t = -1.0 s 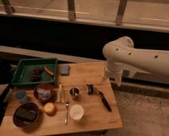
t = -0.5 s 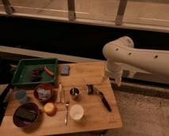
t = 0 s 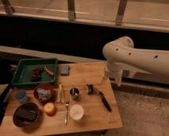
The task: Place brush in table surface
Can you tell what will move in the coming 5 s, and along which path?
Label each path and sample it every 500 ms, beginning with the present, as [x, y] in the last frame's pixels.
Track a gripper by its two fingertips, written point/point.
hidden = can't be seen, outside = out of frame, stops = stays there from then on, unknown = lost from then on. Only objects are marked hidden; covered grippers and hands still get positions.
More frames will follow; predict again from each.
robot's right gripper: [104, 81]/[121, 84] [104, 81]/[121, 84] [104, 81]/[121, 84] [99, 82]/[116, 84] [93, 89]/[108, 86] [93, 89]/[108, 86] [96, 92]/[111, 90] [99, 94]/[113, 93] [98, 96]/[111, 95] [98, 97]/[108, 96] [103, 97]/[104, 97]

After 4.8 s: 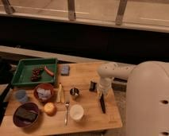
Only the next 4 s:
black-handled dish brush: [99, 95] [99, 92] [100, 87] [100, 82] [99, 80] [98, 84] [97, 89] [96, 92] [96, 93]
robot's right gripper: [101, 97]/[105, 97] [103, 96]/[104, 96] [105, 90]/[106, 90] [106, 81]/[107, 81] [104, 82]/[105, 82] [101, 88]/[102, 88] [98, 92]/[103, 93] [93, 93]/[107, 94] [94, 91]/[110, 92]

